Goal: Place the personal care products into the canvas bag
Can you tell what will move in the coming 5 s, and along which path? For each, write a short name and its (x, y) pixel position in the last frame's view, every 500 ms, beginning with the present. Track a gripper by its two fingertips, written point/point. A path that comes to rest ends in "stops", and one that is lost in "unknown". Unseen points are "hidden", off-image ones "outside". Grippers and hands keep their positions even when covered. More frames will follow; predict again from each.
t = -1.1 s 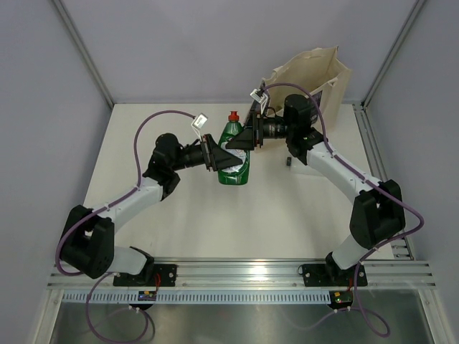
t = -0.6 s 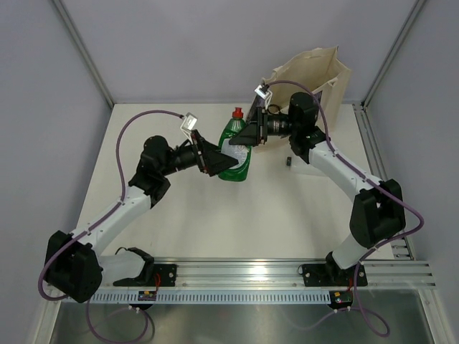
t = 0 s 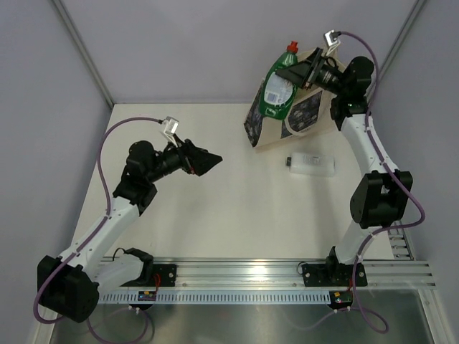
green bottle with red cap: (279, 85) (299, 68) (297, 80) (289, 95) (293, 104) (295, 105) (295, 105) (295, 105) (295, 105) (295, 105) hidden
white bottle with dark cap: (311, 164) (311, 164) (311, 164) (311, 164) (311, 164) (311, 164) (311, 167) (306, 181) (291, 178) (274, 166) (277, 102)
robot's left gripper: (208, 151)/(221, 157) (203, 156)/(217, 160) (200, 158)/(215, 161) (192, 162)/(209, 163) (173, 165)/(193, 163) (173, 167)/(194, 166) (174, 172)/(194, 172) (178, 174)/(197, 173) (181, 171)/(199, 170) stops
robot's right gripper: (277, 71)/(278, 73) (298, 54)/(302, 59) (290, 73)/(298, 74) (282, 82)/(301, 77) (313, 107)/(325, 81) (317, 175)/(321, 155) (309, 179)/(311, 159) (304, 190)/(304, 174) (285, 191)/(286, 179) (270, 172)/(268, 160) (270, 106)/(275, 97)

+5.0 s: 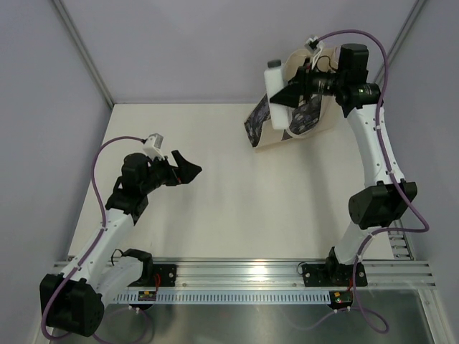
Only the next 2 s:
white bottle with dark cap: (278, 96) (299, 75) (294, 86) (284, 102) (284, 102)
robot's left gripper: (183, 169)/(200, 167) (181, 169)/(199, 167) (181, 170)/(199, 168) (179, 171)/(197, 169) (169, 169)/(190, 168)
robot's right gripper: (271, 99)/(278, 91) (296, 66)/(311, 73) (292, 75)/(306, 84) (292, 67)/(311, 72) (326, 92)/(353, 94)

